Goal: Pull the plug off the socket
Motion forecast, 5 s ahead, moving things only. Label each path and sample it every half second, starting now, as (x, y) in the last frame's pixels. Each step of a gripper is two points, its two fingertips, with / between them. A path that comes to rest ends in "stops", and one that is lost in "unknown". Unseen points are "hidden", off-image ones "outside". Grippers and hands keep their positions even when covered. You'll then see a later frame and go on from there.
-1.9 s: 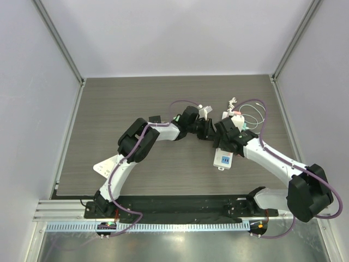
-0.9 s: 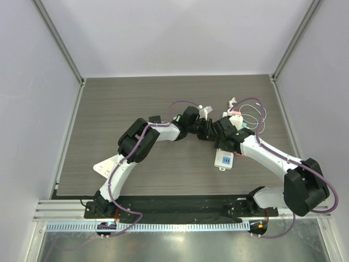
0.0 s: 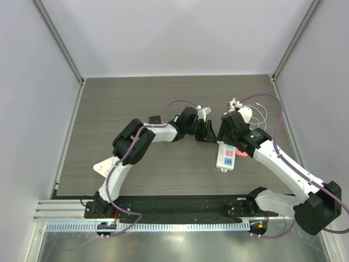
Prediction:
white charger plug: (222, 141) (209, 139) (196, 119) (192, 121) (192, 121) (192, 121) (192, 121) hidden hidden hidden hidden
robot's left gripper: (214, 141)/(218, 141) (171, 111)/(177, 110) (165, 114)/(173, 113) (163, 111)/(171, 111) (163, 112)/(171, 112) (174, 115)/(180, 115) (211, 131)/(213, 131) (224, 133)/(225, 133) stops
robot's right gripper: (220, 136)/(232, 139) (205, 134)/(216, 136) (190, 115)/(200, 116) (186, 120)/(196, 120) (183, 120)/(198, 120) (195, 113)/(212, 114) (226, 134)/(245, 137) (229, 134)/(248, 139) (226, 134)/(245, 138) (227, 133)/(245, 137) (226, 137)/(242, 141)

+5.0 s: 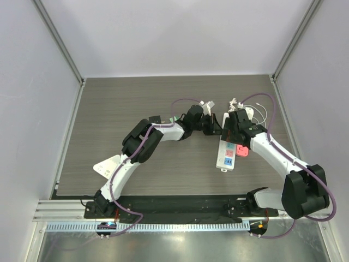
dark red cube adapter: (232, 135) (232, 135) (232, 135) (233, 135) (230, 129) (223, 134) (212, 137) (197, 140) (192, 140) stops
robot's left gripper: (225, 134)/(226, 134) (225, 134)/(225, 134) (224, 134)/(225, 134) (225, 134)/(225, 134) (226, 134)/(226, 134) (207, 130)/(208, 130) (178, 114)/(179, 114) (172, 115)/(174, 115) (172, 115)/(174, 115) (176, 115)/(177, 115) (211, 125)/(212, 126)
robot's right gripper: (226, 137)/(242, 141) (227, 134)/(242, 137) (227, 133)/(239, 136) (227, 133)/(239, 136) (225, 126)/(238, 129) (230, 129)/(242, 133) (195, 140)/(206, 141) (187, 140)/(198, 142) (185, 138)/(200, 139) (184, 129)/(201, 130) (225, 116)/(243, 123)

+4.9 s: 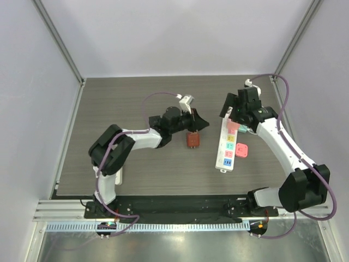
robot's left gripper: (207, 123)/(208, 123) (226, 134)/(226, 134) (227, 133)/(228, 133) (227, 131)/(227, 131) (226, 131)/(227, 131) (227, 130)/(227, 131) (226, 129)/(226, 129) (228, 130)/(228, 130) (229, 131)/(229, 131) (229, 131)/(229, 131) (224, 132)/(226, 132)
robot's right gripper: (221, 114)/(239, 121) (230, 125)/(249, 130) (229, 124)/(247, 128) (229, 120)/(245, 125) (227, 121)/(242, 125) (228, 119)/(240, 122) (227, 118)/(239, 122) (228, 120)/(240, 124) (230, 121)/(242, 125) (230, 120)/(242, 124) (235, 113)/(248, 117)

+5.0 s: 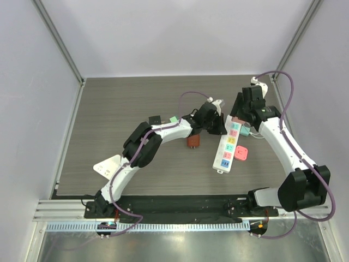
pink cube adapter: (239, 117) (214, 120) (191, 122) (179, 133) (174, 142) (174, 140) (174, 139) (175, 138) (174, 137) hidden (174, 137)
robot's left gripper: (225, 132)/(226, 132) (191, 106)/(197, 107) (155, 112)/(161, 111) (150, 113)/(156, 111) (149, 113)/(155, 111) (149, 112)/(155, 110) (149, 113)/(155, 110) (150, 113)/(156, 110) (153, 112)/(159, 110) (204, 123)/(210, 125) (224, 139)/(230, 141)
robot's right gripper: (234, 113)/(248, 117) (219, 119)/(231, 121) (186, 119)/(198, 119) (175, 137)/(186, 134) (170, 143)/(182, 141) (168, 140)/(179, 138) (168, 142)/(183, 139) (166, 141)/(182, 138) (177, 125)/(194, 122) (230, 131)/(246, 140) (244, 139)/(256, 150)

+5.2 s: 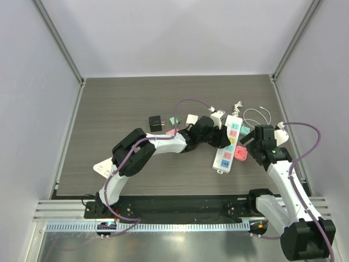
robot's left gripper: (225, 140)/(230, 143) (224, 142)/(230, 145) (224, 143)/(229, 146) (224, 144)/(229, 147) (223, 143)/(229, 148) (223, 143)/(229, 148) (223, 142)/(228, 146) (226, 142)/(227, 143) (227, 139)/(228, 139) (217, 135)/(228, 141) (223, 133)/(237, 141)
robot's right gripper: (244, 141)/(256, 155) (243, 139)/(248, 158) (248, 138)/(246, 157) (242, 137)/(241, 155) (240, 143)/(239, 160) (239, 146)/(238, 161) (239, 147)/(238, 160) (239, 147)/(238, 160) (244, 148)/(242, 161) stops

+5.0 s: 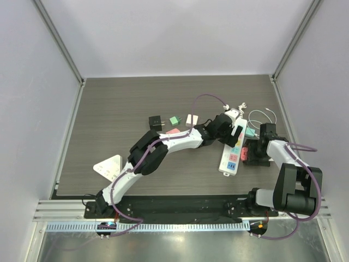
flat coral pink plug: (246, 154) (245, 154) (245, 154) (245, 154) (246, 155) (252, 157) (260, 157) (267, 145) (230, 129) (192, 156) (186, 162)
robot's left gripper: (223, 133)/(237, 141) (227, 133)/(242, 139) (228, 133)/(243, 139) (228, 133)/(243, 139) (228, 133)/(243, 139) (230, 135)/(245, 141) (229, 135)/(244, 141) (225, 138)/(239, 146) (184, 101)/(203, 106) (146, 114)/(166, 114) (131, 119)/(153, 117)
robot's right gripper: (244, 148)/(244, 162) (243, 148)/(243, 162) (243, 148)/(242, 161) (242, 148)/(242, 161) (244, 149)/(243, 162) (251, 154)/(248, 167) (259, 152)/(258, 165) (264, 140)/(270, 153) (223, 126)/(236, 132) (184, 163)/(198, 162) (179, 165)/(193, 164)

